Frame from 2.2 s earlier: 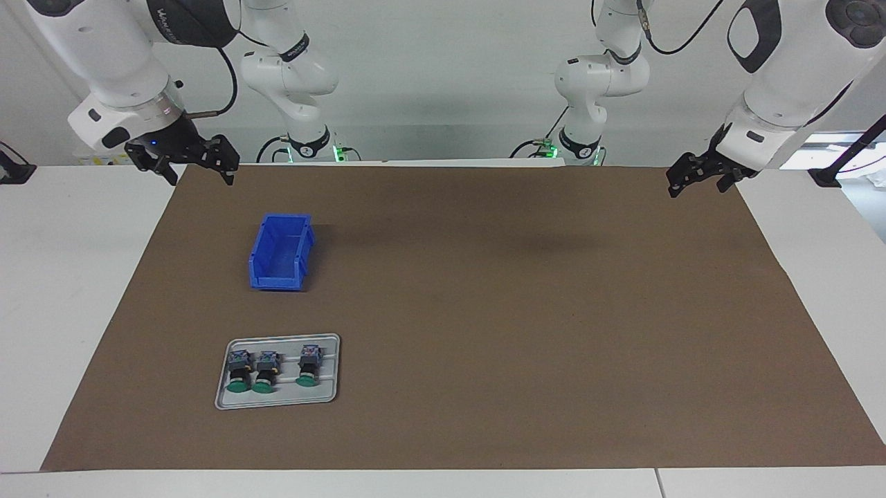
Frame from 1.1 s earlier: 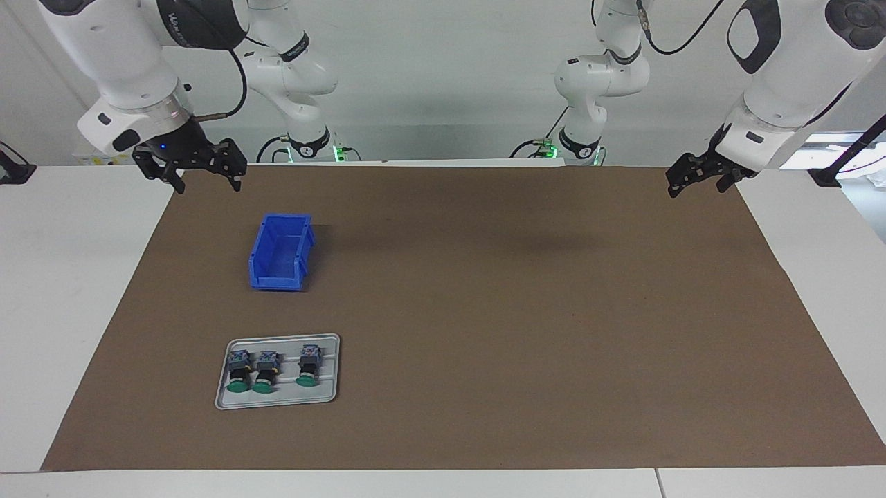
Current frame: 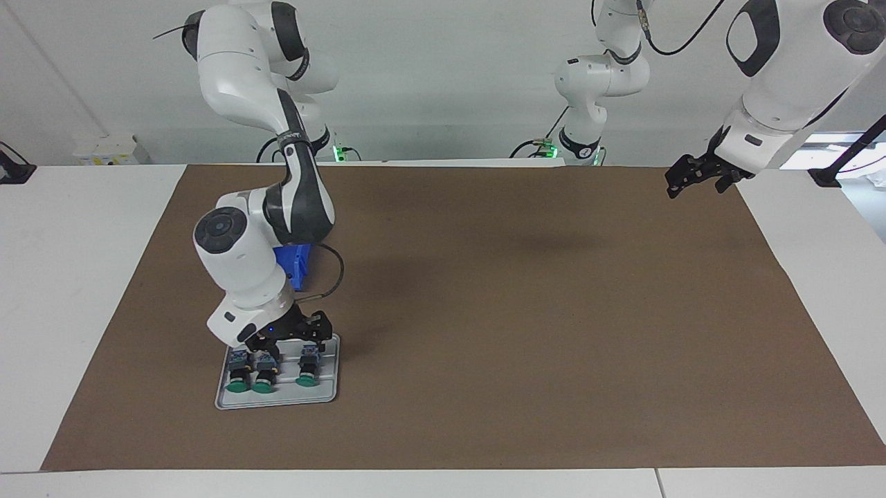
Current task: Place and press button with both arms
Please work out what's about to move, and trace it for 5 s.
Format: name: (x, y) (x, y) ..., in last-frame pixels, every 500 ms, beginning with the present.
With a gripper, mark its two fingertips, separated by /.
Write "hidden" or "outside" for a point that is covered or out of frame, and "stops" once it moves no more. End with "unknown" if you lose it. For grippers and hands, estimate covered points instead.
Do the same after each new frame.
green push button: (309, 365) (309, 365) (309, 365) (311, 338) (314, 309) (358, 281) (442, 252) (465, 270) (477, 275) stops
robot's right gripper: (278, 355)/(320, 348) (288, 371)/(324, 365) (288, 370)/(321, 365) (294, 367)/(316, 364) (285, 336)/(306, 333) (372, 263)/(391, 269) (441, 244)/(452, 257) (473, 267)/(476, 283) (479, 272)/(481, 287) (479, 267)/(483, 287) (408, 242)/(426, 274)

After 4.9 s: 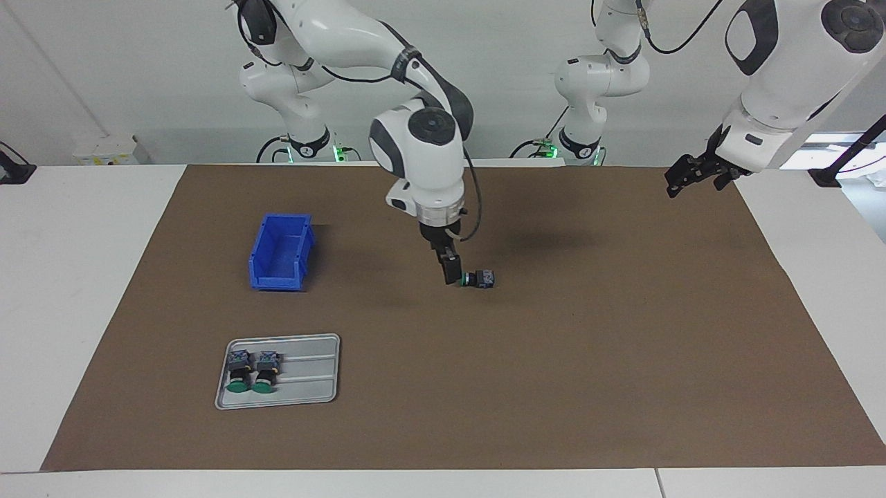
robot's left gripper: (674, 192)/(717, 184) (674, 193)/(717, 184) (668, 196)/(707, 181) (619, 210)/(648, 186) (567, 235)/(585, 205) (514, 267)/(522, 234) (486, 286)/(488, 253) (472, 296)/(473, 263) (471, 294)/(472, 272) stops
robot's right gripper: (431, 249)/(445, 281) (308, 203)/(340, 229) (201, 171)/(250, 182) (179, 176)/(229, 181) (169, 181)/(220, 182) stops

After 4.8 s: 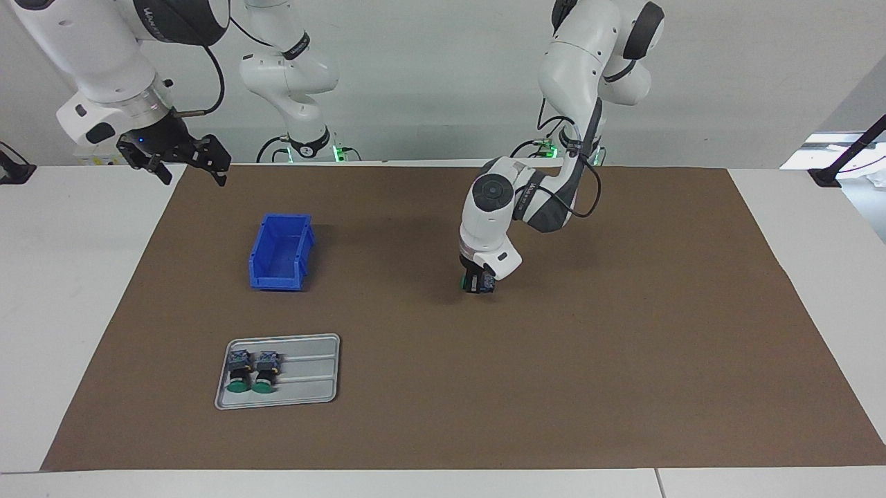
robot's left gripper: (471, 290)/(471, 278) (478, 293)/(477, 282) (478, 299)/(476, 287) (469, 303)/(465, 291) (464, 291)/(462, 279) (460, 272)/(459, 260) (489, 281)/(487, 269) (491, 283)/(488, 272) (488, 284)/(484, 273) (479, 284)/(476, 274) (479, 284)/(475, 274)

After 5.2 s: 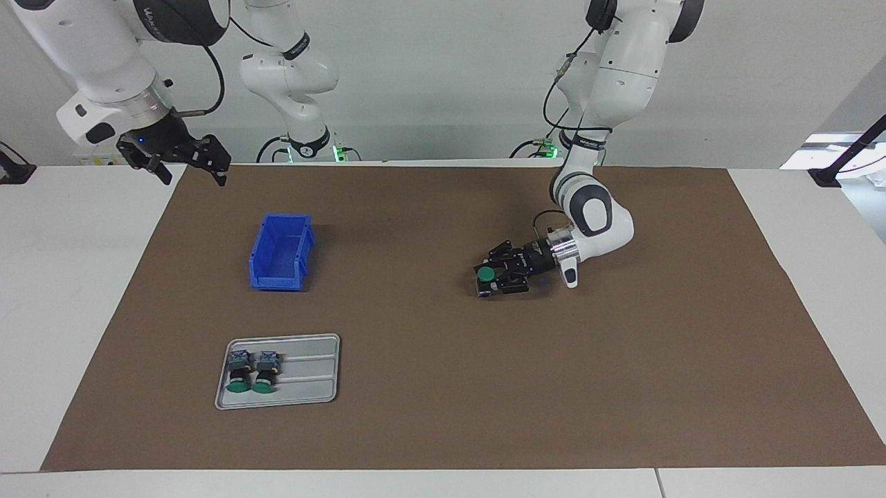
robot's left gripper: (482, 288)/(477, 273) (492, 294)/(482, 269) (500, 292)/(489, 265) (511, 284)/(506, 259) (534, 292)/(524, 269) (506, 279)/(510, 264) (497, 269)/(504, 263) (502, 269)/(503, 269) (497, 277)/(497, 277) (490, 277)/(491, 277) (487, 276)/(487, 276)

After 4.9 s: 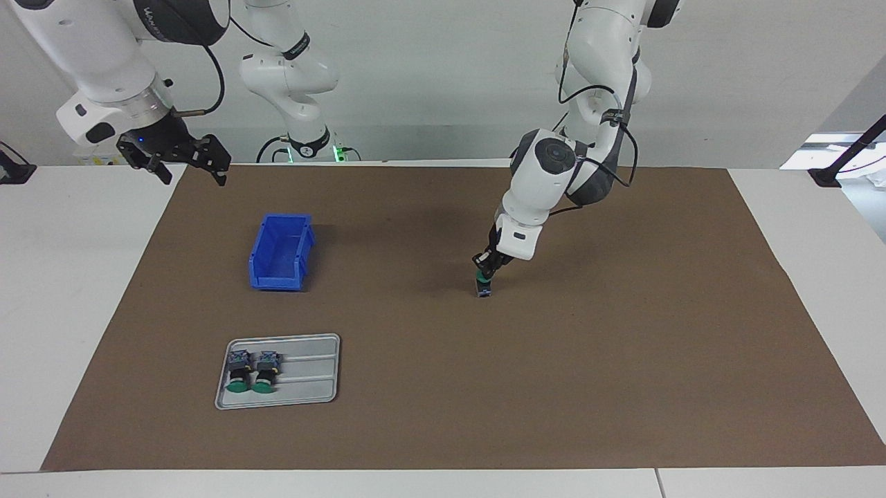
green push button: (485, 282) (485, 282) (485, 282) (485, 282) (485, 282) (485, 282) (485, 282) (485, 282) (485, 282) (483, 283) (382, 277)
robot's left gripper: (487, 277)/(487, 276) (487, 277)/(488, 277) (488, 278)/(490, 278) (505, 280)/(511, 276) (547, 278)/(573, 259) (630, 254)/(662, 238) (688, 214)/(728, 200) (706, 192)/(749, 180) (708, 197)/(750, 185) (701, 197)/(742, 187) (700, 197)/(741, 188)
robot's right gripper: (170, 180)/(221, 182) (170, 180)/(221, 182) (170, 180)/(221, 182) (170, 180)/(221, 182) (170, 180)/(221, 182) (208, 183)/(257, 181) (377, 220)/(423, 220) (464, 266)/(504, 265) (468, 282)/(499, 281) (477, 284)/(490, 283) (363, 274)/(379, 272)

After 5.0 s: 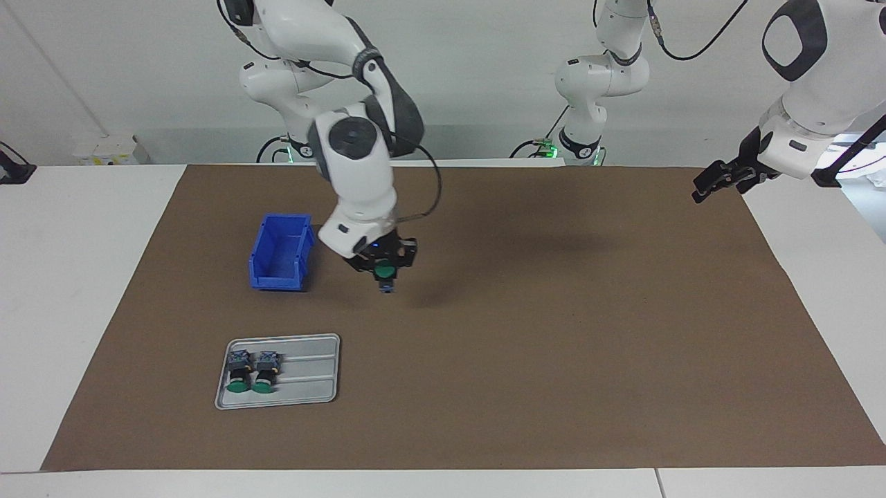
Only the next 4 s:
green push button: (385, 278) (280, 244) (269, 242) (276, 251) (279, 253) stops
robot's right gripper: (369, 276)/(385, 274) (252, 237)/(268, 234) (266, 243)/(280, 241) (272, 252)/(286, 248) (274, 254)/(288, 249) (275, 257)/(288, 251) (274, 257)/(290, 250) (264, 256)/(292, 242) (224, 221)/(268, 205)

